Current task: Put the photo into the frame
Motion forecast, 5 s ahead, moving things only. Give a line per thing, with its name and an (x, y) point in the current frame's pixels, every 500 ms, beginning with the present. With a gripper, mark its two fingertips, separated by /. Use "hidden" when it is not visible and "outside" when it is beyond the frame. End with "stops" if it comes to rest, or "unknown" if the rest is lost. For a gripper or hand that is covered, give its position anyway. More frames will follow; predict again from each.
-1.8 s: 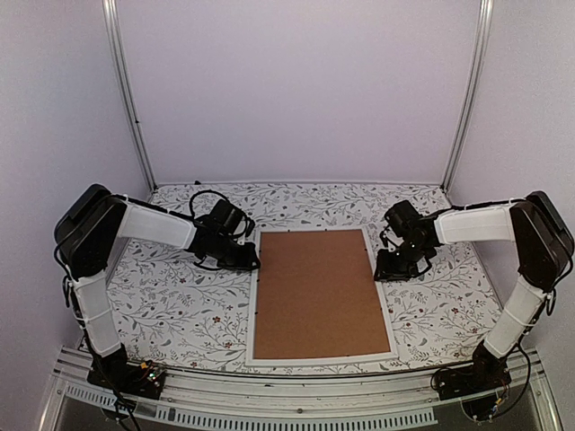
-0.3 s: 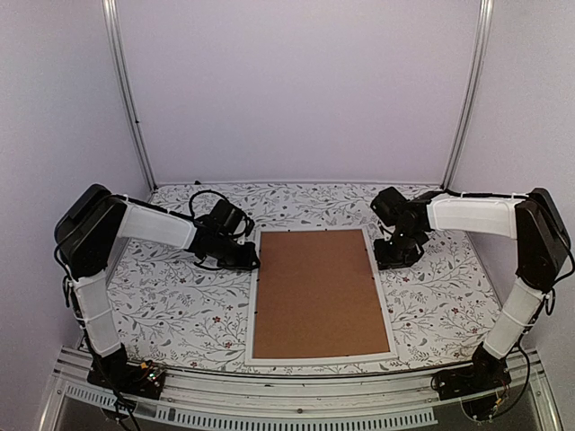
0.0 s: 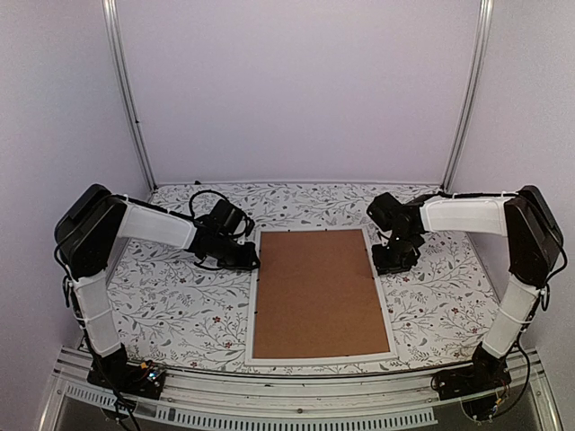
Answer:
robot's right gripper: (379, 273)/(391, 272) (373, 279)/(385, 276) (372, 278)/(384, 276) (373, 274)/(386, 272) (384, 294)/(397, 292) (383, 305)/(397, 303) (383, 309)/(396, 306) (382, 310)/(395, 307) (377, 311)/(390, 307) (369, 312)/(383, 307) (366, 307)/(383, 304)

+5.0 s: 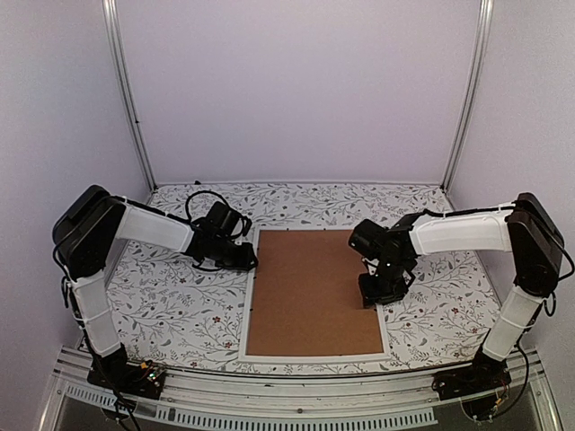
white picture frame with brown backing: (313, 295) (313, 294) (310, 293) (303, 291) (299, 298) (299, 298) (300, 297) (304, 290) (308, 286) (313, 287) (321, 289)
robot's left gripper: (250, 264)/(257, 264) (248, 266)/(256, 266) (239, 259)/(256, 261) (233, 246)/(259, 252) (242, 226)/(266, 235) (245, 236)/(263, 244) (252, 239)/(259, 241) (246, 238)/(250, 240) (228, 255)/(232, 255) (233, 285)/(240, 284) (215, 303)/(236, 303)
robot's right gripper: (365, 305)/(383, 302) (363, 283)/(378, 283) (368, 279)/(374, 278) (350, 264)/(354, 263) (341, 265)/(349, 259) (351, 248)/(367, 243) (359, 253)/(376, 251) (365, 249)/(389, 249) (373, 261)/(402, 263) (380, 276)/(407, 279) (392, 266)/(418, 268)

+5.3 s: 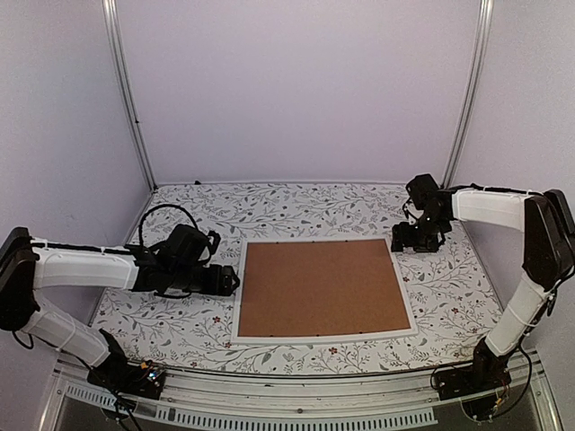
robot's left gripper: (212, 281)/(238, 282) (216, 278)/(242, 280) (219, 279)/(245, 281) (225, 282)/(248, 284) (237, 284)/(250, 284) (238, 284)/(249, 285) (236, 283)/(249, 283) (235, 281)/(252, 281) (230, 276)/(251, 277) (222, 265)/(245, 267) (217, 255)/(238, 256)
robot's right gripper: (394, 249)/(417, 250) (397, 257)/(419, 255) (396, 261)/(418, 259) (393, 262)/(415, 259) (392, 262)/(415, 258) (390, 263)/(414, 257) (380, 263)/(405, 258) (385, 274)/(409, 273) (393, 281)/(406, 282) (396, 283)/(401, 283) (399, 289)/(403, 290)

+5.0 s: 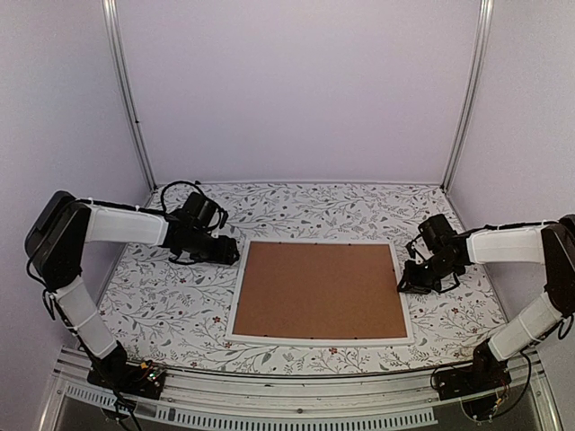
robot's left gripper: (217, 256)/(237, 257) (220, 264)/(240, 266) (224, 266)/(244, 268) (228, 268)/(248, 270) (235, 273)/(255, 277) (216, 281)/(239, 285) (209, 290)/(234, 294) (210, 299)/(235, 303) (215, 299)/(239, 303) (229, 295)/(254, 300) (222, 297)/(247, 303)

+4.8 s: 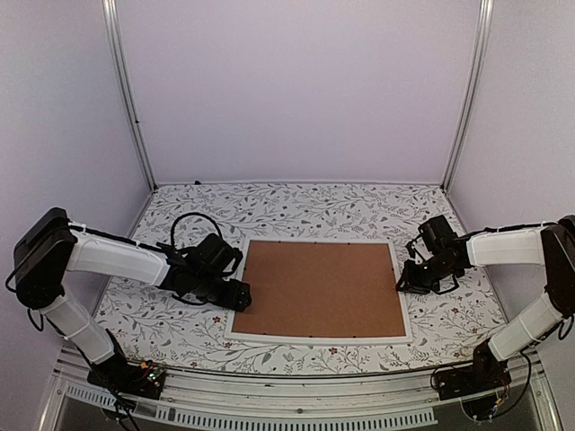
white picture frame with brown backing: (319, 290) (319, 290) (319, 290) (319, 289) (319, 288) (319, 288) (313, 285) (308, 283) stops
robot's left gripper: (225, 296)/(250, 302) (214, 295)/(240, 301) (212, 298)/(237, 303) (214, 297)/(239, 301) (215, 295)/(240, 300) (213, 287)/(239, 291) (220, 273)/(245, 276) (254, 275)/(275, 287) (312, 298)/(329, 322) (331, 313)/(341, 335) (335, 317)/(339, 328)
robot's right gripper: (397, 288)/(402, 290) (396, 288)/(402, 290) (396, 288)/(402, 290) (396, 288)/(402, 289) (396, 288)/(402, 289) (396, 288)/(402, 289) (392, 283)/(397, 284) (372, 262)/(385, 264) (375, 263)/(396, 265) (381, 272)/(408, 275) (383, 281)/(410, 284)

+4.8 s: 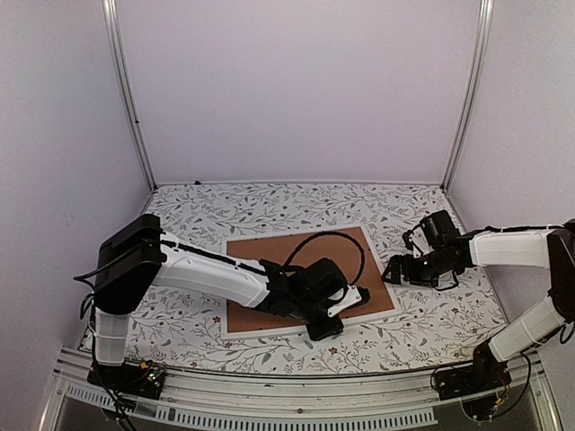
white picture frame with brown backing: (305, 282) (305, 282) (305, 282) (305, 279) (301, 280) (295, 283) (295, 283) (296, 283) (296, 282) (295, 279) (294, 275)
robot's left gripper: (334, 317)/(340, 332) (336, 321)/(338, 325) (335, 320)/(336, 324) (337, 311)/(338, 314) (331, 317)/(332, 320) (328, 319)/(330, 323) (328, 317)/(329, 321) (329, 315)/(331, 319) (329, 316)/(331, 319) (324, 306)/(335, 326) (317, 295)/(331, 326)
robot's right gripper: (382, 278)/(409, 281) (383, 281)/(410, 285) (380, 287)/(405, 294) (378, 290)/(398, 300) (378, 289)/(392, 297) (378, 285)/(389, 294) (383, 285)/(398, 295) (379, 293)/(391, 304) (379, 295)/(385, 302) (380, 296)/(385, 301) (379, 289)/(383, 296)

